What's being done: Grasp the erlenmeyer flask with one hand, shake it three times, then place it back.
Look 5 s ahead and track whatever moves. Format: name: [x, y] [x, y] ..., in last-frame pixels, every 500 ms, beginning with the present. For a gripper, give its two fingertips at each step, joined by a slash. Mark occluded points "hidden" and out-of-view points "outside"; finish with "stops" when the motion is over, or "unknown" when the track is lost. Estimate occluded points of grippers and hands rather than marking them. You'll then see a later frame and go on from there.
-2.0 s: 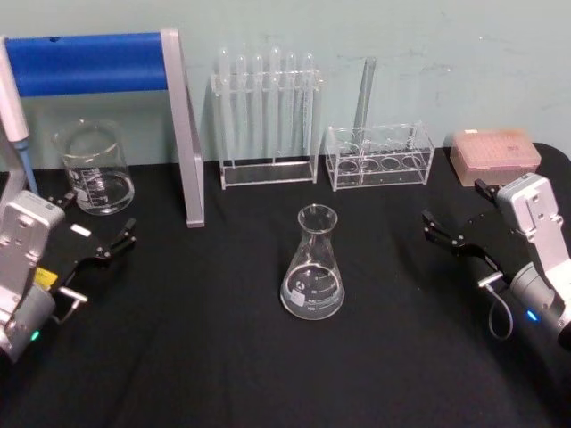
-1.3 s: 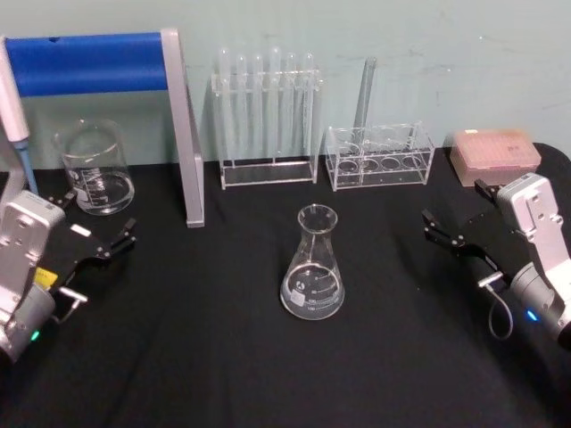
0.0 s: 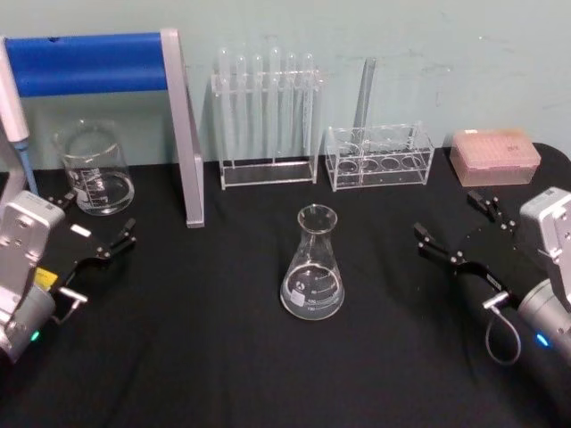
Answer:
glass erlenmeyer flask: [313, 267] [313, 267] [313, 267] [313, 267] [313, 267] [313, 267] [313, 267] [314, 266] [321, 246] [329, 221] [332, 203]
robot's right gripper: [421, 226]/[472, 195] [380, 256]/[426, 222] [347, 272]/[389, 236] [318, 265]/[357, 226] [303, 250]/[341, 214] [294, 243]/[332, 208] [293, 241]/[331, 207] [299, 235]/[324, 211] [305, 227]/[323, 211] [322, 178]/[342, 163] [325, 163]/[347, 147]

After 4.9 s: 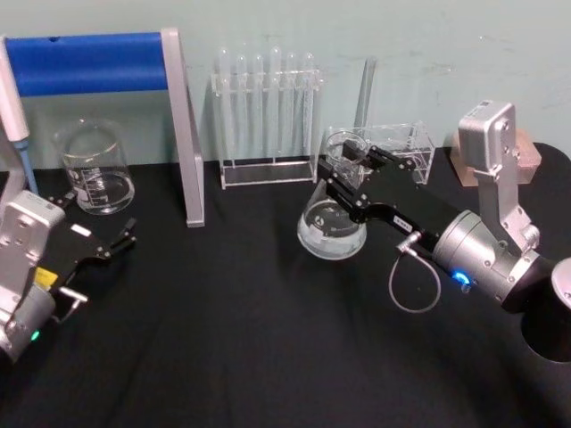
glass erlenmeyer flask: [335, 201] [320, 211] [290, 230] [254, 253] [241, 264] [269, 241] [331, 200] [386, 176] [371, 187] [313, 215] [268, 238]
robot's right gripper: [325, 163]/[347, 147] [321, 166]/[343, 150] [274, 192]/[295, 173] [225, 227]/[244, 204] [208, 241]/[227, 218] [252, 203]/[273, 184] [320, 159]/[343, 145] [389, 130]/[414, 121] [387, 134]/[412, 124] [303, 168]/[326, 154] [239, 209]/[260, 190]

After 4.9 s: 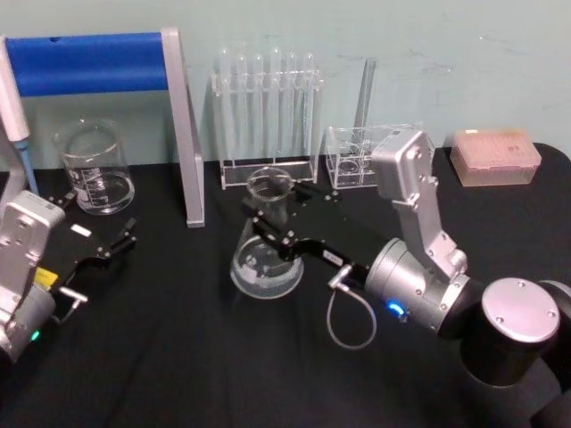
glass erlenmeyer flask: [268, 238] [272, 237] [286, 229] [342, 201] [375, 189] [354, 199] [292, 228] [254, 255] [253, 257] [318, 217] [382, 190]
robot's right gripper: [248, 201]/[270, 183] [222, 225]/[242, 204] [271, 191]/[292, 174] [335, 156]/[358, 143] [379, 147]/[403, 135] [344, 159]/[367, 146] [270, 191]/[291, 174] [227, 223]/[248, 202] [231, 221]/[251, 200] [301, 176]/[323, 160] [378, 149]/[401, 137]

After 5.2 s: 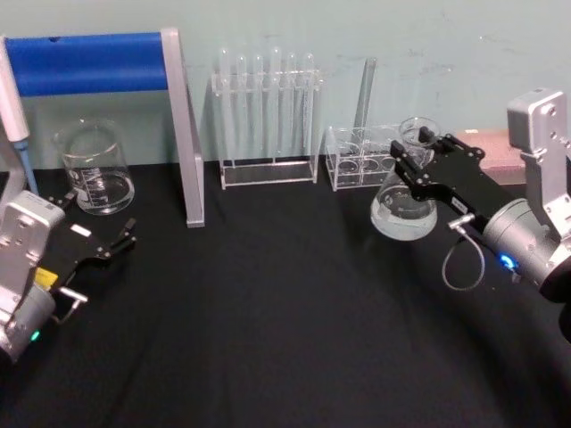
glass erlenmeyer flask: [408, 184] [401, 186] [342, 206] [313, 222] [307, 236] [302, 250] [300, 262] [301, 268] stops
robot's right gripper: [401, 144]/[425, 133] [391, 147]/[415, 136] [322, 169]/[344, 155] [301, 177]/[323, 161] [294, 199]/[315, 183] [289, 214]/[309, 199] [287, 228]/[306, 212] [287, 235]/[306, 219] [287, 235]/[306, 220] [279, 241]/[314, 213] [276, 244]/[318, 211]

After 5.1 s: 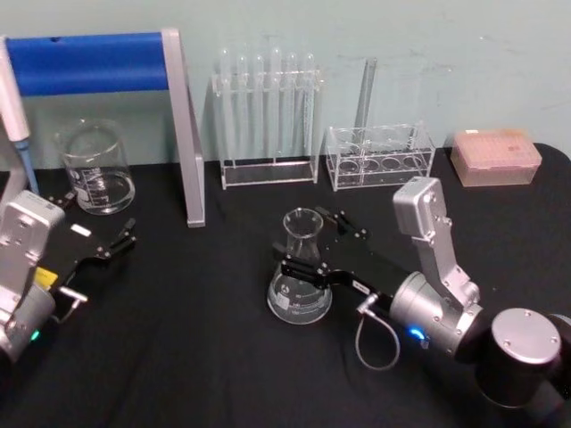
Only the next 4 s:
robot's right gripper: [277, 246]/[319, 212] [306, 272]/[343, 232] [359, 249]/[401, 214] [387, 204]/[438, 179] [389, 210]/[440, 182] stops

